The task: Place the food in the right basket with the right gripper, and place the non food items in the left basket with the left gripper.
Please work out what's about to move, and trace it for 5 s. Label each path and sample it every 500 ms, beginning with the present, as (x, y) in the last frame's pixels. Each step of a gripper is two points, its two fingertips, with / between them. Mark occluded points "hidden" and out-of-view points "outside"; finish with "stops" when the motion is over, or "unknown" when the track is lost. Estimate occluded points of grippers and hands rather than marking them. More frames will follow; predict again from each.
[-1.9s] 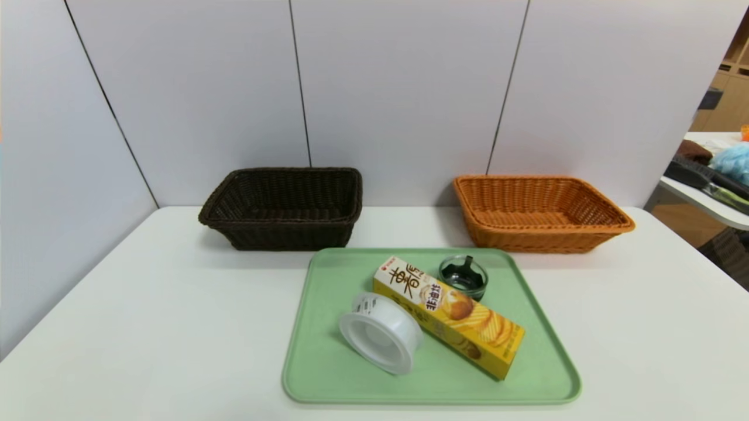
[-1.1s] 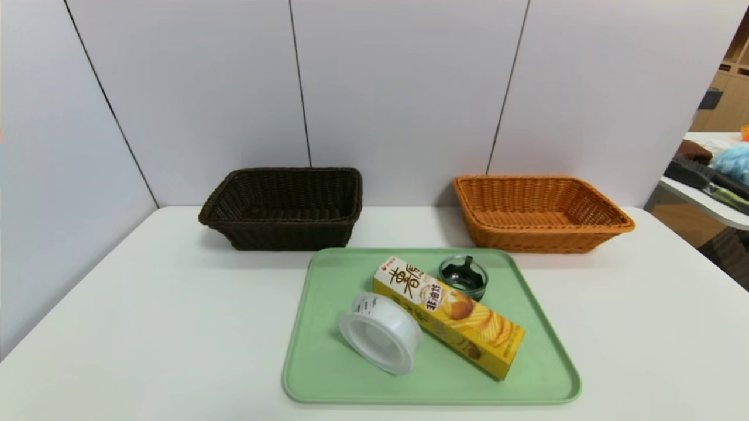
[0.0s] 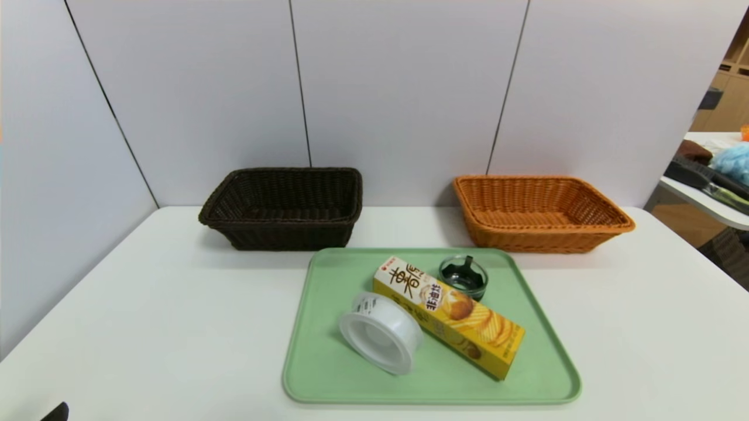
robot's left gripper: outside/(51, 408) (24, 287)/(105, 297) (107, 249)/(169, 258) (158, 254)/(210, 271) (248, 243)/(285, 280) (324, 233)/(353, 287) (371, 259)/(388, 327) (380, 279)/(381, 352) (381, 286)/(380, 352) (385, 303)/(380, 370) (396, 312)/(390, 378)
robot's right gripper: outside outside (681, 304)/outside (679, 327)/(742, 312) (663, 351)/(713, 322) (641, 353)/(687, 322) (634, 362)/(680, 331) (634, 374)/(680, 343) (637, 383)/(682, 350) (637, 386)/(682, 354) (637, 390)/(683, 357)

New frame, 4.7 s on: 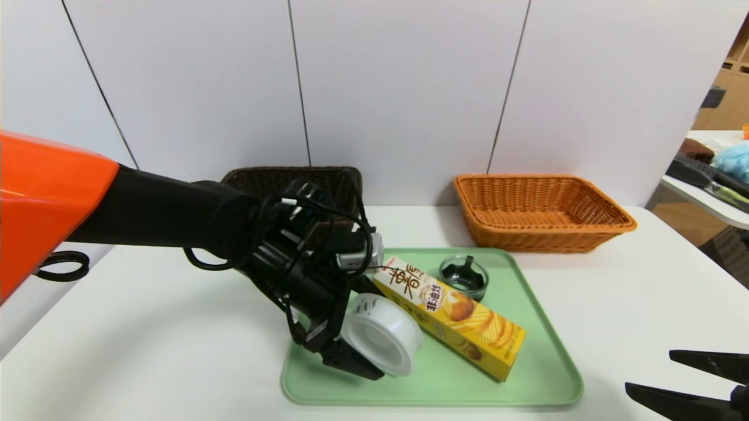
white round plastic container: (382, 334) (391, 338) (399, 340) (389, 321) (378, 299) (361, 269) (323, 208) (289, 166) (276, 174) (283, 188) (285, 189)
robot's left gripper: (388, 306)/(382, 373) (398, 317)/(392, 383) (399, 316)/(393, 382) (398, 331)/(395, 359) (394, 327)/(392, 349) (355, 261)/(357, 278) (315, 195)/(323, 204) (281, 173)/(291, 178) (270, 176)/(280, 181) (280, 193)/(289, 198) (282, 195)/(291, 199)
robot's right gripper: (637, 389)/(682, 356) (637, 390)/(683, 358) (637, 391)/(683, 358) (637, 392)/(683, 359) (637, 393)/(683, 360) (637, 396)/(682, 362) (636, 392)/(681, 359) (637, 388)/(683, 354) (638, 388)/(683, 354) (639, 398)/(684, 363) (640, 404)/(684, 368)

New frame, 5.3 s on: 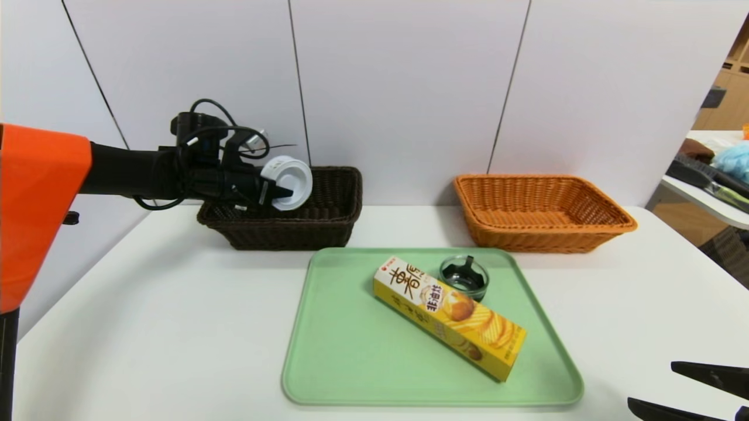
white round plastic container: (286, 182) (287, 193) (289, 203) stops
robot's left gripper: (283, 188)/(292, 192) (282, 192)/(297, 198) (274, 181)/(298, 190) (252, 143)/(285, 153) (282, 178)/(316, 193) (288, 211)/(320, 237) (305, 250)/(336, 293) (332, 272)/(362, 329) stops
robot's right gripper: (640, 404)/(684, 368) (639, 407)/(684, 371) (640, 408)/(685, 372) (641, 408)/(685, 372) (644, 409)/(688, 372) (646, 414)/(691, 375) (639, 397)/(682, 359) (597, 357)/(632, 322) (543, 329)/(576, 295) (509, 315)/(547, 285) (495, 330)/(535, 291)

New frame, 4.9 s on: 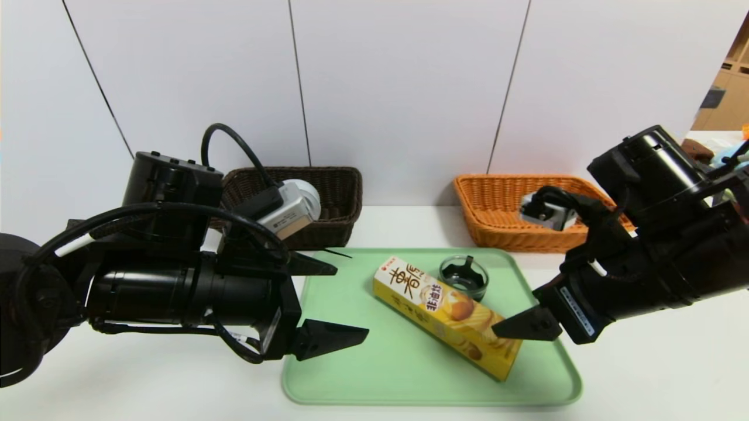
yellow potato chip box: (448, 317) (448, 317) (448, 317) (448, 317) (448, 317) (448, 317) (448, 317) (447, 320) (447, 322) (453, 303) (502, 259)
robot's left gripper: (334, 273)/(364, 331) (334, 272)/(365, 331) (332, 271)/(363, 328) (331, 271)/(361, 328) (331, 271)/(361, 327) (331, 270)/(361, 326) (330, 270)/(361, 326) (330, 270)/(361, 326) (330, 269)/(360, 325) (326, 265)/(357, 321) (323, 261)/(354, 318)
robot's right gripper: (497, 327)/(537, 290) (476, 343)/(514, 298) (466, 355)/(501, 308) (453, 356)/(487, 308) (448, 356)/(482, 309) (446, 355)/(480, 309) (446, 357)/(480, 311) (454, 348)/(475, 320) (456, 346)/(472, 324) (459, 334)/(476, 311) (488, 278)/(508, 258)

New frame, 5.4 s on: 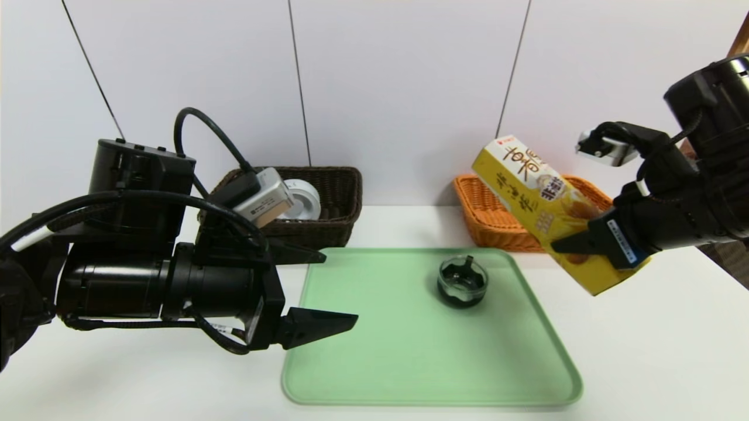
yellow potato chip box: (558, 214) (604, 202) (620, 188) (600, 173) (566, 172) (532, 178) (531, 179) (537, 188) (534, 198) (532, 205) (532, 205)
robot's left gripper: (322, 260)/(353, 317) (322, 260)/(352, 316) (321, 260)/(352, 316) (322, 263)/(353, 319) (322, 270)/(352, 326) (317, 272)/(347, 327) (317, 274)/(347, 328) (319, 274)/(348, 327) (319, 274)/(348, 327) (319, 272)/(349, 325) (321, 268)/(351, 320)
robot's right gripper: (559, 242)/(582, 227) (634, 225)/(658, 211) (639, 213)/(656, 192) (629, 190)/(639, 165) (591, 191)/(597, 167) (555, 193)/(560, 170) (552, 192)/(557, 171) (560, 202)/(564, 180) (558, 208)/(564, 181) (556, 201)/(568, 163) (564, 187)/(591, 146)

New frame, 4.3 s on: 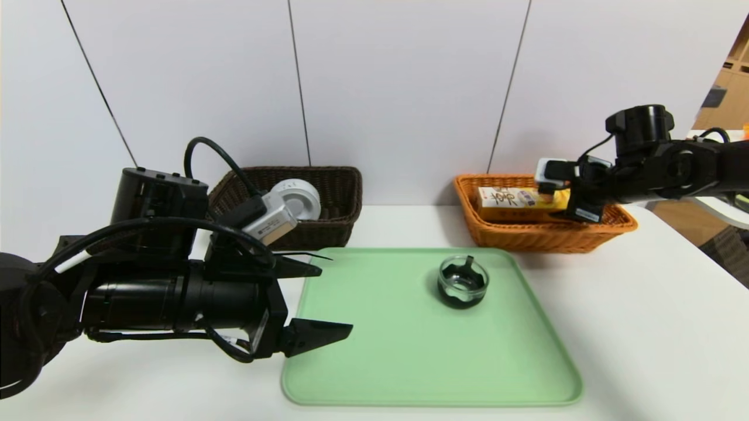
robot's left gripper: (319, 274)/(348, 327) (321, 268)/(351, 320) (321, 267)/(351, 319) (321, 266)/(352, 316) (321, 266)/(352, 316) (321, 266)/(352, 317) (320, 265)/(351, 316) (357, 244)/(391, 298) (416, 244)/(442, 308) (443, 249)/(459, 315) (462, 251)/(479, 314)
robot's right gripper: (557, 210)/(565, 174) (561, 192)/(581, 151) (566, 188)/(610, 157) (557, 208)/(617, 198) (565, 255)/(631, 253) (568, 274)/(636, 275) (543, 272)/(609, 273) (542, 274)/(607, 276) (543, 289)/(610, 292) (557, 304)/(628, 309) (571, 310)/(644, 318)

